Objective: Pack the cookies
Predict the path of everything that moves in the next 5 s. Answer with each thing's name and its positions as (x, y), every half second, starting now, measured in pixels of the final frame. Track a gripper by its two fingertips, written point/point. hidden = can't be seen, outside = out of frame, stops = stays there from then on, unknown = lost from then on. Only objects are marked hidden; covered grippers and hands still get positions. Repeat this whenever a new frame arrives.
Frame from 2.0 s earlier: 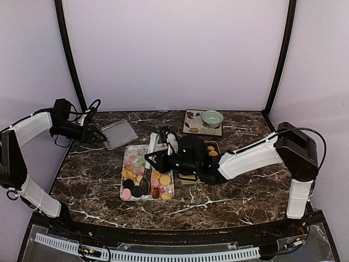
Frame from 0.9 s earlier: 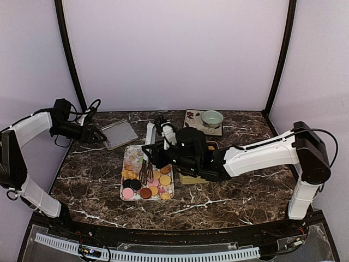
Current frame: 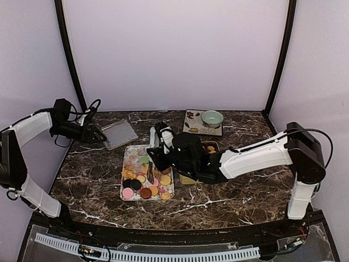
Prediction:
white-handled tongs: (151, 156) (153, 159) (154, 160) (154, 158) (154, 163) (152, 165) (150, 166) (175, 148) (200, 130) (197, 132) (192, 134)
red-brown round cookie: (146, 193) (141, 193) (138, 193) (138, 193) (138, 193) (136, 194) (135, 194) (137, 194) stops
pink round cookie: (154, 182) (150, 186) (147, 189) stops
golden round cookie: (153, 191) (149, 192) (146, 194) (146, 194) (145, 194) (143, 194) (142, 194) (170, 175) (198, 156) stops
robot's right gripper: (148, 150)/(155, 147) (148, 157)/(155, 154) (150, 156)/(154, 154) (150, 151)/(154, 150) (149, 157)/(156, 155) (148, 160)/(154, 158) (146, 159)/(150, 158) (164, 138)/(168, 136) (195, 125)/(199, 122) (193, 136)/(196, 133) (188, 131)/(191, 127)

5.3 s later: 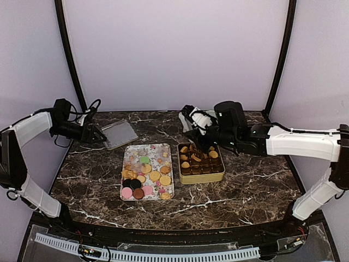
white-handled tongs: (190, 135) (188, 138) (184, 133) (176, 135) (155, 154) (142, 168) (144, 165) (145, 157) (146, 155) (148, 158) (152, 159)
robot's right gripper: (186, 133)/(189, 129) (184, 138)/(187, 134) (185, 130)/(190, 124) (164, 134)/(169, 129) (141, 167)/(146, 161) (136, 166)/(142, 159) (136, 164)/(143, 157) (142, 149)/(149, 144) (140, 152)/(148, 145) (142, 157)/(150, 149) (147, 156)/(153, 151)

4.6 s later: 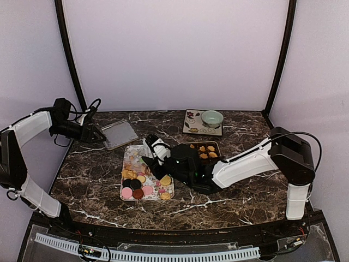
white-handled tongs: (149, 159) (152, 159) (162, 140) (193, 137) (201, 141) (204, 143) (204, 144) (204, 139) (205, 136) (203, 141) (203, 143)
yellow round biscuit: (155, 175) (155, 175) (163, 158) (193, 155) (202, 159) (204, 161) stops
robot's right gripper: (143, 157)/(151, 150) (147, 156)/(153, 151) (155, 137)/(162, 132) (195, 133)/(202, 130) (200, 137)/(207, 134) (202, 138)/(209, 134) (201, 139)/(210, 134) (201, 135)/(209, 130) (201, 131)/(208, 127) (199, 137)/(206, 132) (198, 140)/(205, 135)

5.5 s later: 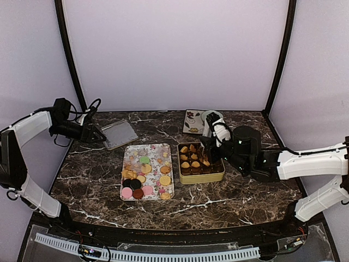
white-handled tongs: (205, 142) (207, 138) (206, 138) (203, 140) (203, 135) (187, 135) (161, 160) (161, 162) (160, 165) (158, 169) (164, 157)
yellow round biscuit: (165, 180) (165, 180) (165, 180) (165, 180) (165, 180) (165, 180) (166, 180) (166, 179) (164, 180) (160, 183) (167, 172)
robot's right gripper: (201, 137)/(207, 133) (203, 133)/(208, 130) (201, 133)/(205, 130) (198, 137)/(202, 134) (200, 133)/(206, 126) (184, 131)/(190, 124) (154, 163)/(160, 155) (154, 162)/(161, 154) (152, 163)/(159, 155) (148, 167)/(155, 159) (156, 150)/(163, 144)

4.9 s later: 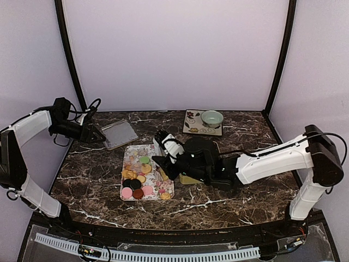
white-handled tongs: (160, 159) (205, 141) (209, 142) (213, 143) stops
yellow round biscuit: (163, 174) (204, 158) (208, 159) (211, 160) (214, 162) stops
robot's right gripper: (154, 156)/(160, 150) (201, 136)/(208, 131) (216, 138)/(224, 135) (213, 138)/(220, 135) (213, 140)/(222, 135) (213, 135)/(221, 130) (209, 140)/(216, 135) (210, 138)/(215, 134) (210, 137)/(215, 133) (209, 138)/(212, 133) (207, 138)/(210, 134)

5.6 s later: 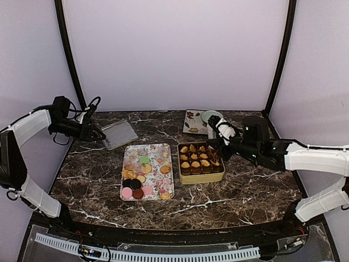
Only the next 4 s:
white-handled tongs: (213, 144) (191, 146) (168, 149) (146, 151) (150, 146) (158, 152) stops
robot's right gripper: (207, 140)/(211, 137) (206, 128)/(213, 121) (176, 135)/(184, 127) (141, 149)/(148, 140) (146, 144)/(154, 137) (152, 150)/(160, 143) stops

